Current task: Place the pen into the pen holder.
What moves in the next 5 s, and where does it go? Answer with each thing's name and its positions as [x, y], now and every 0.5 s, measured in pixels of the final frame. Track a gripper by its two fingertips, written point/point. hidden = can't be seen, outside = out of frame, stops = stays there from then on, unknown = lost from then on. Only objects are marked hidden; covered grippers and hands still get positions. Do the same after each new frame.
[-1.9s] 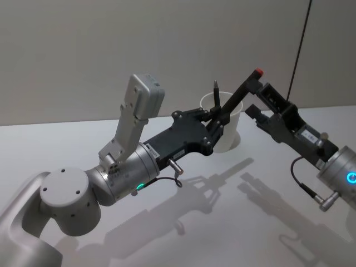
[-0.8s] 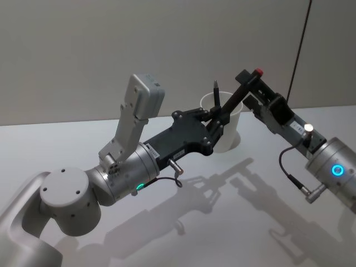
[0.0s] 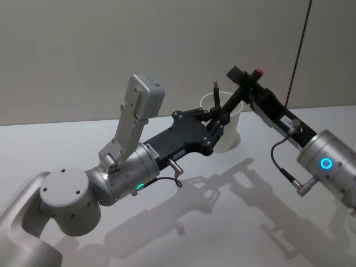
black marker with red ends: [234, 101] [234, 101] [234, 101] [234, 101] [233, 100] [231, 99] [231, 100] [233, 100] [256, 95] [275, 73] [268, 61]
robot's left gripper: [220, 112]/[226, 117] [220, 112]/[226, 117] [220, 112]/[226, 117] [220, 112]/[226, 117] [220, 112]/[226, 117] [220, 112]/[226, 117] [215, 106]/[235, 122] [209, 102]/[240, 127] stops
robot's right gripper: [232, 70]/[245, 91] [230, 72]/[245, 92] [233, 74]/[249, 94] [234, 76]/[246, 91] [239, 82]/[243, 88] [240, 83]/[243, 87] [239, 83]/[243, 87] [242, 82]/[245, 87] [270, 74]/[273, 78] [287, 54]/[291, 57] [277, 42]/[282, 44]

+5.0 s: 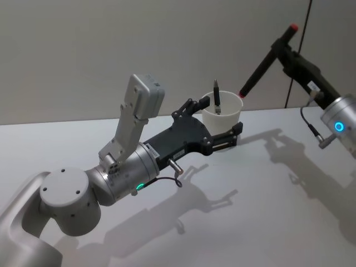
black marker with red ends: [268, 61] [250, 67] [238, 75] [230, 91] [224, 113] [228, 116] stops
robot's left gripper: [209, 102]/[240, 127] [209, 102]/[240, 127] [209, 102]/[240, 127] [209, 102]/[240, 127] [209, 102]/[240, 127] [209, 102]/[240, 127] [209, 102]/[240, 127] [209, 102]/[239, 127] [189, 100]/[221, 122] [162, 96]/[197, 115] [148, 94]/[184, 112]
robot's right gripper: [277, 42]/[282, 44] [255, 49]/[260, 49] [240, 59]/[246, 58] [228, 64]/[233, 62] [220, 67]/[230, 63] [213, 70]/[235, 61] [238, 55]/[264, 51] [263, 51]/[290, 49] [261, 74]/[292, 70] [265, 100]/[298, 92] [272, 119]/[309, 108]

